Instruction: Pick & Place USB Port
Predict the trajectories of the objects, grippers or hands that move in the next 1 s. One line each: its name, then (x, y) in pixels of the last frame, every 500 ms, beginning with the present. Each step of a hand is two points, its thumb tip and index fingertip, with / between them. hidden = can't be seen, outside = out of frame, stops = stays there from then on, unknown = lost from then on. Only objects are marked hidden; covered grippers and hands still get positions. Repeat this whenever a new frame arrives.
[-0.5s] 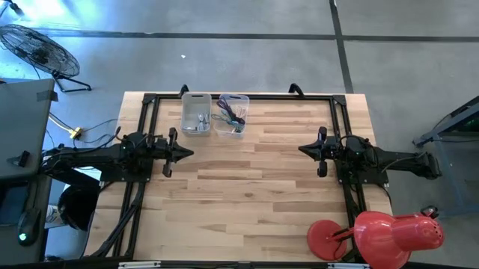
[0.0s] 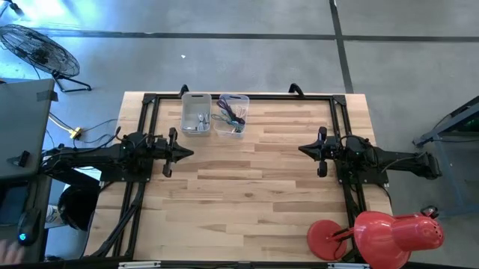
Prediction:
human hand: (0, 253)/(4, 241) (1, 243)/(19, 215) (1, 244)/(21, 217)

